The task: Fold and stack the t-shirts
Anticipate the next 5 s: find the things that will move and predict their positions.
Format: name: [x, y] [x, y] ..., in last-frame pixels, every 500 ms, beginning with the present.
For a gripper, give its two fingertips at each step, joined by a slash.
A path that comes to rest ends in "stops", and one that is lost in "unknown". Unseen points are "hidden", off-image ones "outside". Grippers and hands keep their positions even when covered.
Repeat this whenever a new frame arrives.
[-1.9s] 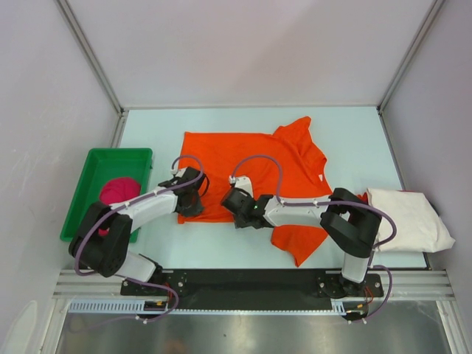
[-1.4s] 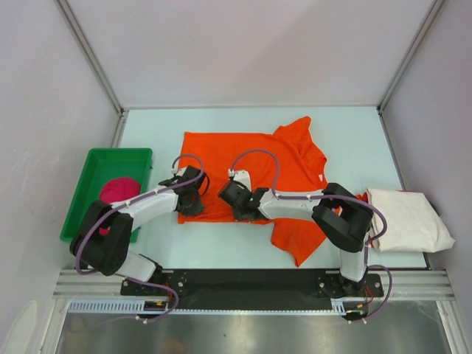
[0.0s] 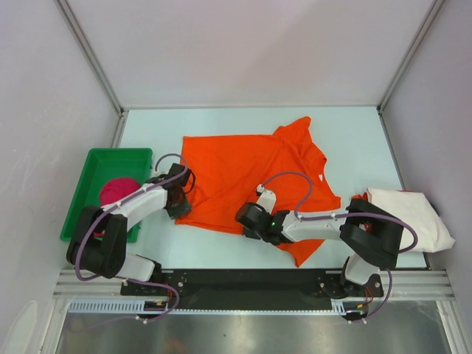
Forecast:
robot's left gripper: [180, 216]/[185, 214] [174, 203]/[183, 199] [184, 208]/[192, 205] [203, 171]/[208, 170] [197, 156]/[200, 155] [197, 152]/[199, 151] [193, 150]/[195, 149] [192, 149]/[194, 148] [190, 148]/[191, 147] [192, 141]/[196, 140] [204, 160]/[210, 159]
robot's right gripper: [247, 231]/[247, 231] [247, 229]/[250, 229] [254, 195]/[258, 195] [283, 182]/[286, 182] [285, 189]/[289, 189] [285, 183]/[288, 183] [293, 171]/[296, 172] [292, 163]/[295, 164] [302, 163]/[304, 164] [285, 159]/[294, 161] [284, 154]/[297, 156]

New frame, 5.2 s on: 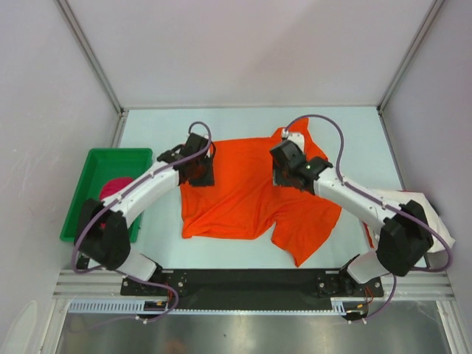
robot's left gripper: [206, 184]/[212, 184] [202, 212]/[206, 211] [202, 218]/[206, 217] [201, 217]/[204, 216] [200, 215]/[203, 214] [191, 205]/[195, 204] [190, 188]/[197, 186] [188, 223]/[189, 223] [172, 236]/[194, 229] [179, 235]/[189, 231] [173, 230]/[180, 227]
robot's right gripper: [279, 178]/[293, 178] [289, 224]/[299, 225] [295, 232]/[298, 233] [297, 235]/[301, 237] [309, 244]/[313, 246] [310, 239]/[316, 241] [294, 218]/[304, 221] [287, 231]/[296, 231] [286, 233]/[295, 233] [290, 233]/[299, 233] [292, 233]/[301, 233]

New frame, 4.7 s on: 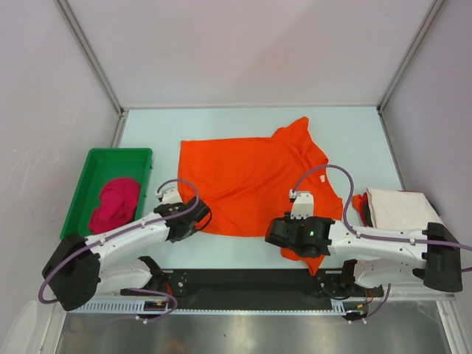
robot's left gripper: [178, 233]/[186, 229] [175, 229]/[181, 226] [180, 226]/[180, 226] [183, 223]/[183, 223] [185, 221]/[185, 221] [186, 222]/[186, 222] [186, 222]/[186, 222] [187, 222]/[187, 222] [187, 216]/[187, 216] [179, 214]/[179, 214] [173, 214]/[173, 214]
robot's right gripper: [291, 233]/[300, 233] [293, 234]/[301, 234] [293, 234]/[301, 234] [293, 233]/[307, 237] [291, 251]/[302, 254] [297, 250]/[308, 256] [301, 255]/[311, 261] [308, 259]/[308, 259] [285, 251]/[285, 251] [286, 243]/[286, 243] [309, 229]/[309, 229]

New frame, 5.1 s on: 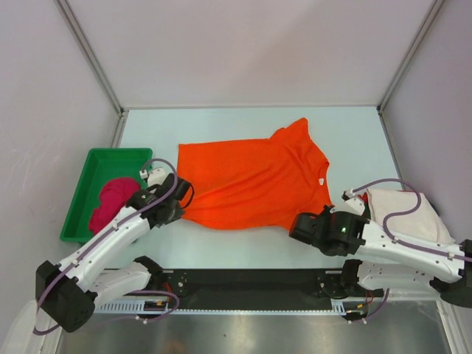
orange t-shirt: [257, 183] [257, 179] [255, 175] [255, 173] [254, 176] [254, 181] stops
robot's left gripper: [173, 214]/[173, 214] [173, 212]/[173, 212] [168, 203]/[168, 203] [165, 198]/[165, 198] [168, 202]/[168, 202] [169, 203]/[169, 203] stops
robot's right gripper: [315, 224]/[315, 224] [327, 217]/[327, 217] [333, 199]/[333, 199] [337, 196]/[337, 196] [312, 201]/[312, 201] [306, 199]/[310, 200] [311, 208]/[315, 210] [304, 211]/[308, 213] [300, 208]/[309, 212] [301, 212]/[307, 215] [304, 217]/[305, 217]

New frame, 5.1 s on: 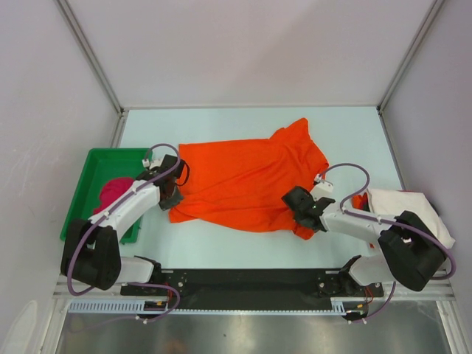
robot's left gripper: [172, 205]/[172, 205] [172, 206]/[172, 206] [170, 204]/[170, 204] [170, 208]/[170, 208] [163, 211]/[163, 211] [162, 196]/[162, 196] [163, 190]/[163, 190] [165, 185]/[165, 185] [170, 183]/[170, 183] stops
robot's right gripper: [304, 217]/[304, 217] [302, 207]/[302, 207] [314, 216]/[314, 216] [326, 212]/[326, 212] [326, 212]/[326, 212] [341, 197]/[341, 197] [342, 185]/[342, 185] [331, 172]/[331, 172] [320, 160]/[320, 160] [310, 152]/[310, 152] [302, 153]/[307, 154]

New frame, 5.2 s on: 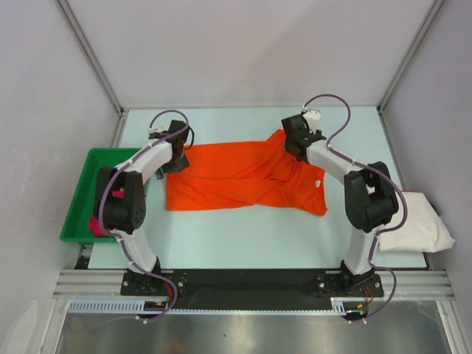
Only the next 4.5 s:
robot's left gripper: [162, 177]/[178, 170] [181, 193]/[195, 189] [183, 204]/[195, 200] [181, 203]/[192, 199] [177, 204]/[188, 200] [165, 205]/[180, 199] [172, 193]/[187, 187] [176, 200]/[191, 196] [180, 206]/[195, 202] [181, 207]/[195, 202]
robot's right gripper: [293, 147]/[309, 150] [295, 181]/[295, 181] [296, 193]/[296, 193] [308, 196]/[308, 196] [313, 201]/[313, 201] [311, 191]/[320, 195] [291, 183]/[291, 183] [288, 189]/[288, 189] [284, 179]/[284, 179] [284, 168]/[284, 168]

